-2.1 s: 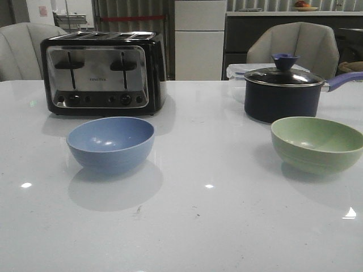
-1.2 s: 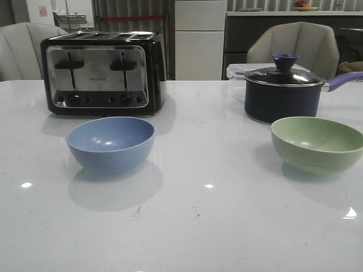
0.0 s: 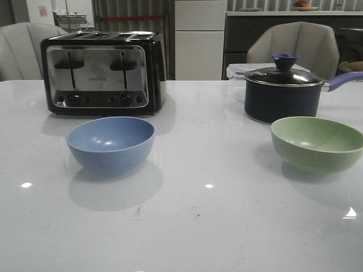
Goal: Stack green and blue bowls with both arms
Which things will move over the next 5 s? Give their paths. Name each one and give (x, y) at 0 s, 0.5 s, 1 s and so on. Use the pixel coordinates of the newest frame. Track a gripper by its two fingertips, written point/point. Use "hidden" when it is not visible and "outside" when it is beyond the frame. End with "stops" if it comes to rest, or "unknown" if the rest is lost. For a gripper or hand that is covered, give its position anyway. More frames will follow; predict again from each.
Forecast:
green bowl: (318, 145) (318, 145) (318, 145) (318, 145) (308, 142) (256, 147) (197, 169) (191, 174) stops
robot's left gripper: outside outside outside outside outside outside outside outside outside outside outside/(9, 97)
robot's right gripper: outside outside outside (345, 144)/outside (353, 151)/outside (278, 136)/(289, 136) (222, 165)/(233, 164) (214, 148)/(238, 146) (274, 88)/(299, 82) (362, 126)/outside outside

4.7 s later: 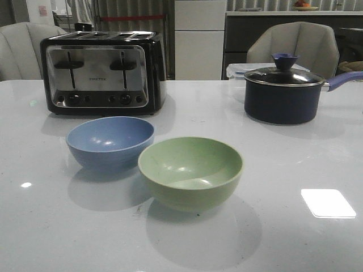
blue bowl: (111, 145) (111, 145) (111, 145) (110, 134) (142, 103) (181, 117) (192, 151) (191, 158) stops
robot's left gripper: outside (17, 101)/(48, 106) (66, 138)/(91, 140) (79, 145)/(86, 145) (97, 76)/(104, 76) (156, 106)/(164, 107) (157, 141)/(165, 142) (141, 111)/(163, 117) (56, 43)/(80, 50) outside outside

